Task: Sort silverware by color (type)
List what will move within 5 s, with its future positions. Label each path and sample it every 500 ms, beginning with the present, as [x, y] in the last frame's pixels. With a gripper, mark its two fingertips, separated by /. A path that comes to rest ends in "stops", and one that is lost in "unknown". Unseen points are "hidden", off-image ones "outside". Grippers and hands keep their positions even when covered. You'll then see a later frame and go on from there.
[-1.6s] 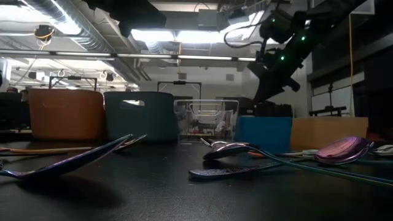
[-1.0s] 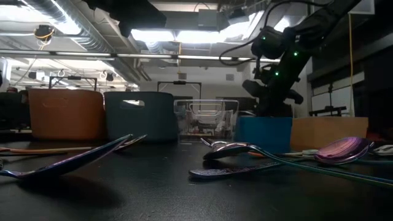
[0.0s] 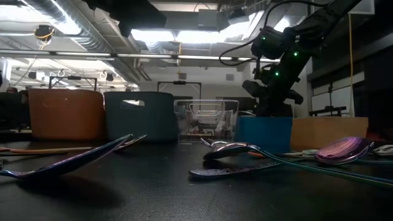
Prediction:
orange-handled utensil: [81, 148] [81, 148] [81, 148] [81, 148] [81, 148] [81, 148] [81, 148] [81, 148] [81, 148] [82, 148] [91, 139]
robot's left gripper: [166, 25]/[166, 22] [166, 25]/[166, 22] [166, 25]/[166, 22] [166, 25]/[166, 22] [166, 25]/[166, 22] [134, 61]/[134, 57] [114, 106]/[112, 105] [104, 135]/[102, 135] [103, 149]/[101, 150] [101, 155]/[101, 155] [106, 149]/[106, 149]
robot's right gripper: [257, 119]/[257, 119] [257, 119]/[257, 119] [258, 120]/[258, 120] [255, 122]/[256, 122] [251, 120]/[258, 123] [251, 105]/[257, 107] [247, 90]/[253, 93] [246, 81]/[250, 85] stops

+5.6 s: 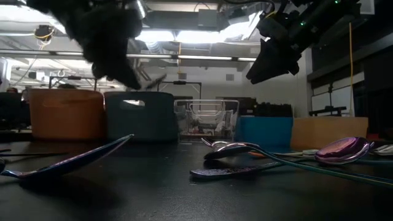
orange-handled utensil: [128, 88] [140, 47] [113, 59] [98, 70] hidden hidden hidden hidden hidden hidden hidden
robot's left gripper: [139, 88]/[139, 88] [139, 42]/[139, 42] [115, 58]/[115, 58] [105, 75]/[105, 75] [98, 99]/[98, 99] [98, 100]/[98, 100] [96, 111]/[96, 111] [94, 114]/[95, 114] stops

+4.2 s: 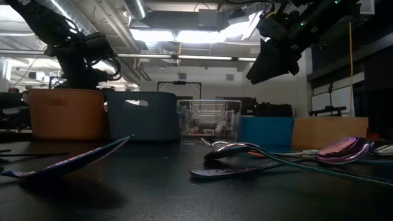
robot's left gripper: [94, 114]/[95, 114] [94, 114]/[95, 114] [94, 114]/[95, 114] [94, 114]/[96, 114] [114, 87]/[115, 87] [140, 59]/[141, 58] [146, 49]/[146, 48] [146, 46]/[147, 45] [145, 48]/[145, 47] [144, 45]/[144, 44] [141, 43]/[141, 42]
robot's right gripper: [246, 79]/[251, 83] [246, 79]/[251, 83] [246, 79]/[251, 83] [246, 79]/[251, 83] [246, 79]/[251, 83] [246, 79]/[251, 83] [248, 67]/[250, 76] [268, 5]/[266, 26] outside [290, 19]/[300, 43] [302, 93]/[314, 108]

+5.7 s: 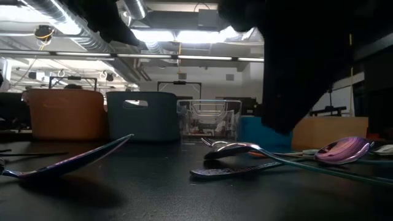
iridescent spoon with teal handle: [295, 164] [295, 164] [295, 164] [295, 164] [295, 164] [295, 164] [295, 163] [287, 162] [286, 86] [241, 51] [205, 55]
robot's right gripper: [260, 128]/[272, 133] [265, 135]/[277, 140] [275, 129]/[283, 137] [376, 151]/[355, 150] [355, 148]/[340, 149] [289, 141]/[299, 146] [296, 185]/[305, 183] [308, 187]/[309, 186] [306, 93]/[306, 93] [233, 69]/[233, 69] [191, 52]/[191, 52]

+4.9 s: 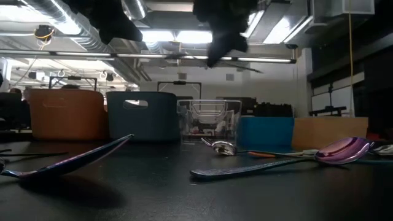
iridescent spoon with teal handle: [211, 61] [183, 34] [168, 68] [162, 92] [165, 97] hidden hidden hidden hidden hidden hidden
robot's left gripper: [142, 40]/[143, 38] [143, 41]/[143, 40] [142, 43]/[143, 42] [142, 43]/[143, 42] [142, 43]/[143, 42] [142, 43]/[143, 42] [142, 43]/[143, 42] [142, 46]/[142, 44] [151, 35]/[149, 33] [141, 30]/[139, 27] [106, 66]/[102, 63]
robot's right gripper: [207, 65]/[207, 65] [164, 19]/[164, 19] [156, 66]/[156, 66] [154, 96]/[154, 96] [155, 98]/[156, 99] [155, 99]/[158, 103] [152, 86]/[154, 90] [174, 57]/[176, 60] [209, 42]/[210, 45] [243, 16]/[243, 19] [279, 37]/[278, 42]

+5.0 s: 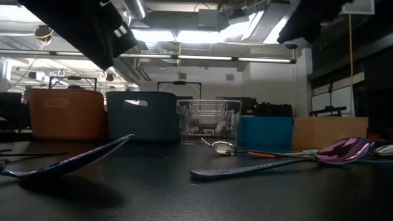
iridescent blue-purple spoon: [49, 166] [49, 166] [49, 166] [49, 166] [47, 162] [41, 148] [73, 126] [132, 99] [190, 72] [199, 88] [192, 103]
robot's left gripper: [106, 66]/[102, 63] [84, 90]/[70, 83] [24, 112]/outside outside outside outside [108, 85]/[106, 85] [209, 13]/[210, 13] [206, 50]/[206, 50] [205, 93]/[205, 93] [200, 104]/[201, 104]
robot's right gripper: [279, 37]/[278, 42] [271, 40]/[269, 46] [271, 44]/[270, 50] [271, 45]/[270, 50] stops

